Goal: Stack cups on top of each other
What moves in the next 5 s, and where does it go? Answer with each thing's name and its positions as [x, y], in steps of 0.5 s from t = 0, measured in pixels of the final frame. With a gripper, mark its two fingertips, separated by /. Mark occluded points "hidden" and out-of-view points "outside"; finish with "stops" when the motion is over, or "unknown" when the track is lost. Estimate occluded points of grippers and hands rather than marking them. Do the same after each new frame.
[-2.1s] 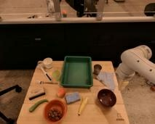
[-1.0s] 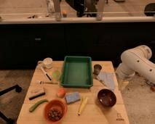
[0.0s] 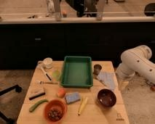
robot's right gripper: [120, 90]/[115, 73] [120, 90]/[116, 72] [116, 87]/[109, 70] [107, 83]/[99, 68] [105, 79]/[97, 66] [105, 76]/[98, 64] [106, 76]/[99, 65] [106, 78]/[99, 67] [106, 79]/[99, 69] [105, 80]/[97, 69] [103, 79]/[96, 69]

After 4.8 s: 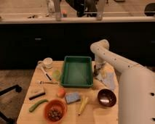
dark translucent cup: [97, 69] [97, 69] [97, 70] [99, 71] [100, 71] [100, 69] [98, 69] [94, 71] [94, 72] [92, 72] [84, 73]
light blue cloth: [107, 80] [107, 80] [108, 81] [110, 82] [112, 83] stops
robot's right gripper: [104, 79]/[96, 69] [104, 79]/[96, 70] [103, 78]/[98, 72] [102, 76]/[100, 73] [103, 73]/[100, 70] [103, 71]/[100, 68] [102, 72]/[99, 68] [99, 75]/[95, 72] [98, 76]/[95, 72] [96, 76]/[93, 72] [89, 75]/[85, 72]

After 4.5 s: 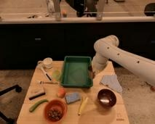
dark translucent cup: [92, 72] [84, 73] [77, 74] [70, 74] [64, 74] [59, 76] [57, 76] [55, 76] [53, 76] [52, 75] [52, 73]
robot's right gripper: [96, 76]/[93, 72] [89, 75]/[85, 72] [83, 75]/[79, 72] [75, 76]/[71, 74] [69, 77]/[65, 74] [66, 78]/[61, 76] [61, 78]/[56, 76] [59, 77]/[54, 75] [59, 77]/[54, 75] [58, 75]/[53, 74] [57, 73]/[52, 71]

